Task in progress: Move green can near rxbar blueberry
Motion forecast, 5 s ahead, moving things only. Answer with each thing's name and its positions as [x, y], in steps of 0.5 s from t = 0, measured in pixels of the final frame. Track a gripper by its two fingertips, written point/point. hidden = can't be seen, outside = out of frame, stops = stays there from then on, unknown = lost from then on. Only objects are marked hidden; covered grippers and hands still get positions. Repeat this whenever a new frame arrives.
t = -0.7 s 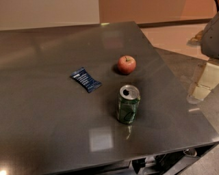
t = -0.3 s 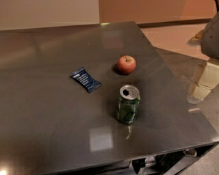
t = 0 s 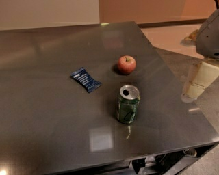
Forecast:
green soda can: [128, 105] [128, 105] [128, 105] [128, 105] [127, 104] [124, 99] [117, 89] [112, 83] [108, 81] [105, 81] [103, 82]
robot gripper: [185, 100]/[181, 43] [166, 107]/[158, 51] [151, 113]/[142, 62] [140, 120]/[130, 75] [131, 116]/[123, 84] [124, 106]/[119, 84] [116, 95]/[113, 73] [110, 87]/[108, 68] [106, 85]/[105, 67] [102, 85]/[103, 67] [100, 86]/[101, 68]

